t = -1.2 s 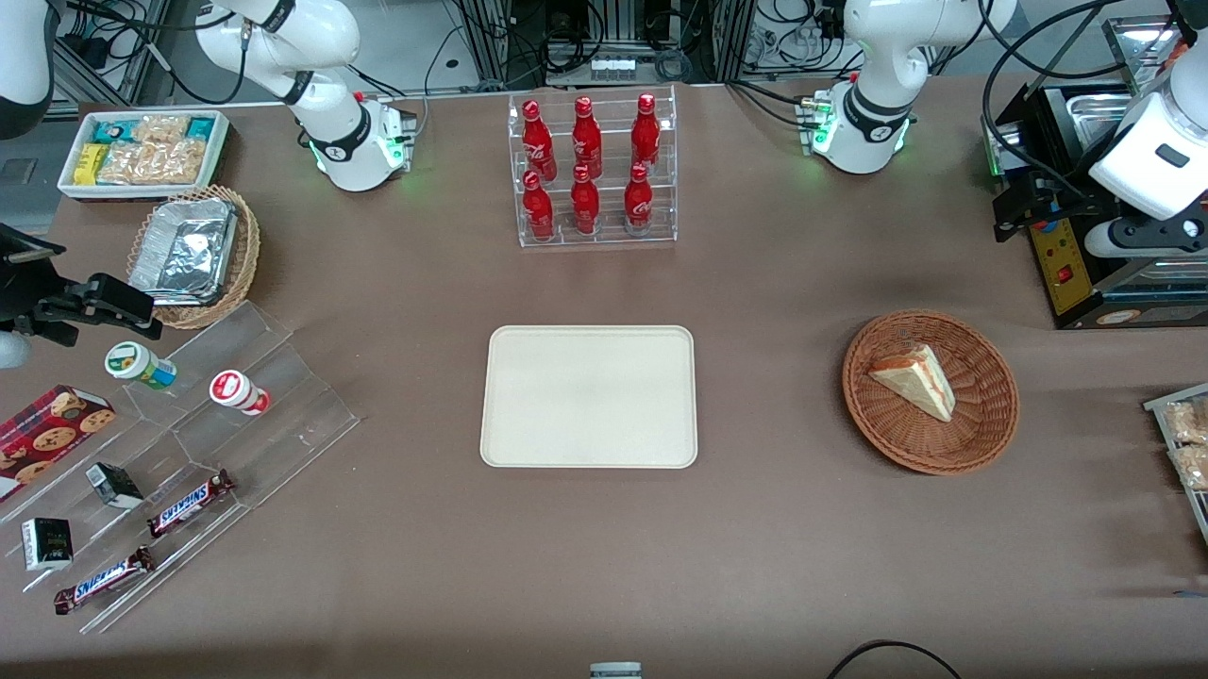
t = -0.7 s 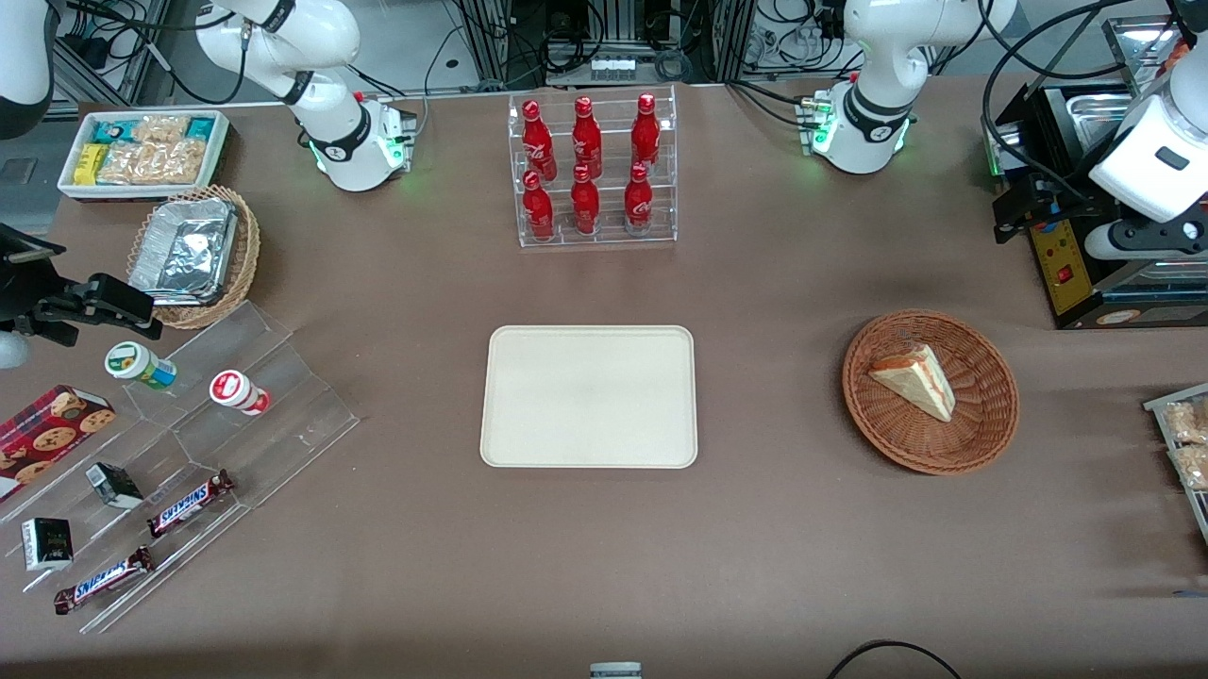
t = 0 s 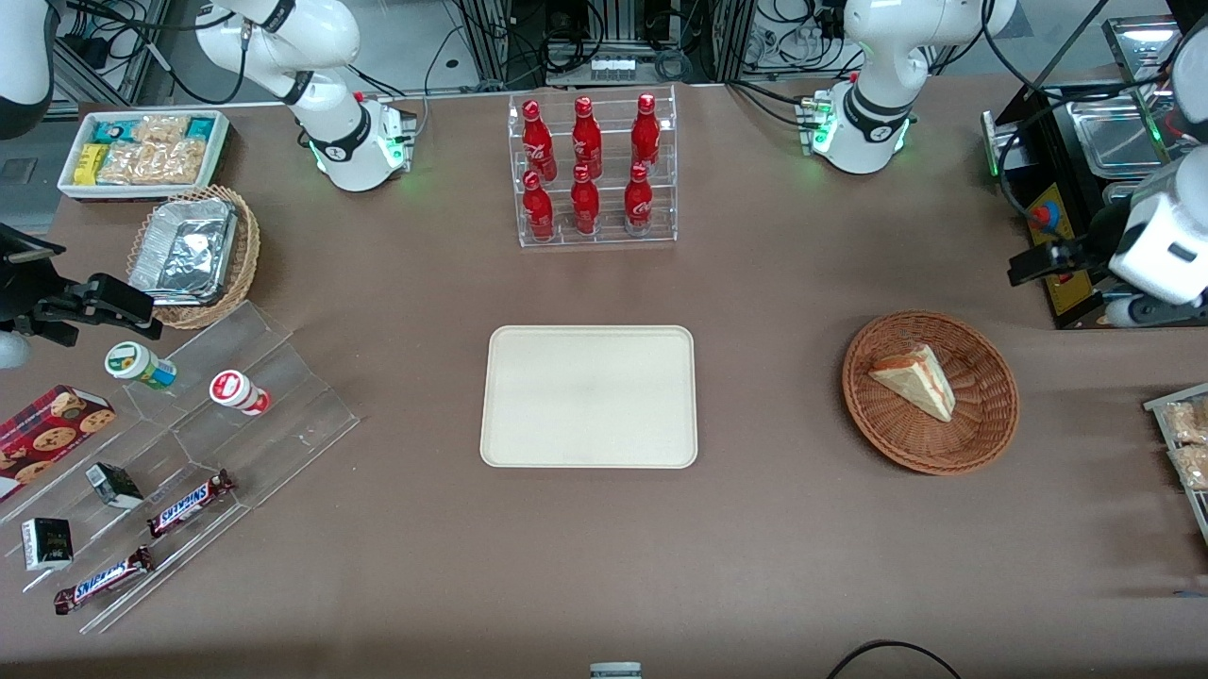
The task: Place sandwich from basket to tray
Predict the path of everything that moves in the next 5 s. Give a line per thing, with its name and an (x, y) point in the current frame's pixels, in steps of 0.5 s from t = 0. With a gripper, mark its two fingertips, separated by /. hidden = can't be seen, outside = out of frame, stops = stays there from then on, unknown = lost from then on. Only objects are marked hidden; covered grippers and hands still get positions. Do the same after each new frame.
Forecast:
triangular sandwich: (913, 381) (913, 381) (913, 381) (913, 381) (913, 381) (910, 382) (858, 391) (780, 399) (709, 402) (647, 404) (647, 404)
gripper: (1015, 278)/(1085, 266) (963, 340)/(1016, 311) (933, 373)/(971, 337) (916, 381)/(946, 343) (898, 391)/(926, 356) (900, 376)/(912, 363) (848, 375)/(862, 367) (739, 375)/(752, 372) (661, 375)/(672, 376) (647, 383)/(659, 384) (630, 386)/(671, 389)

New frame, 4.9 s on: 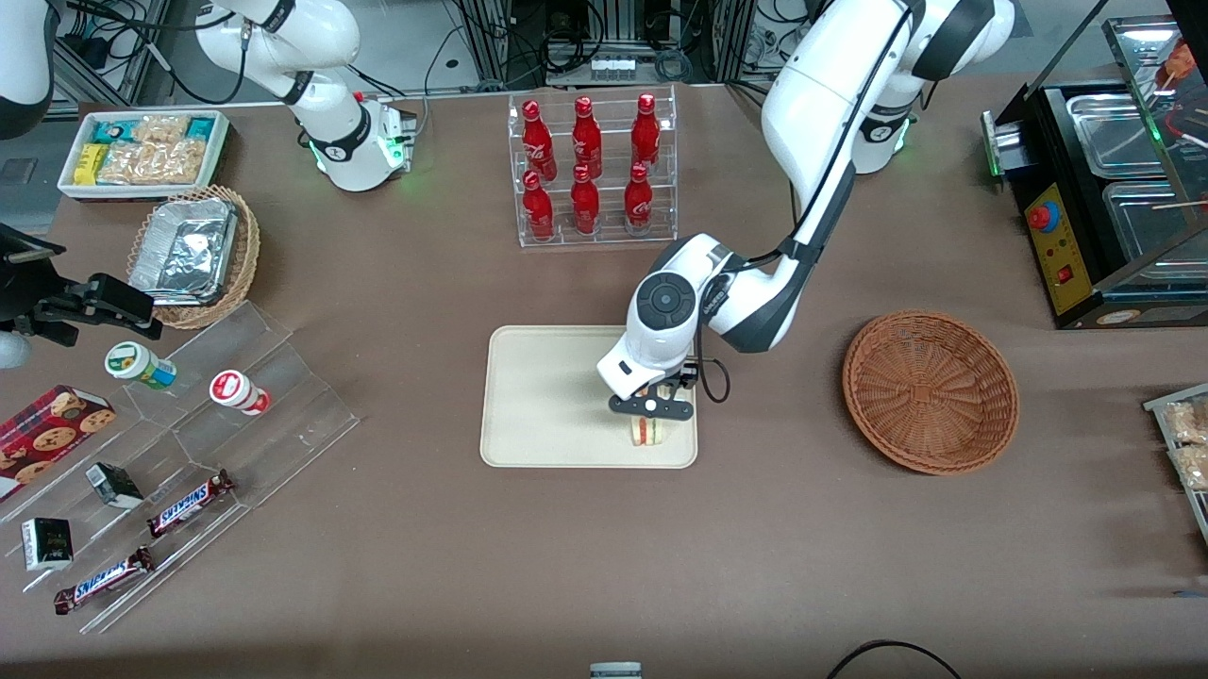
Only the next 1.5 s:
gripper: (631, 385)/(668, 389) (698, 392)/(756, 388) (829, 384)/(894, 373) (942, 327)/(1012, 313)

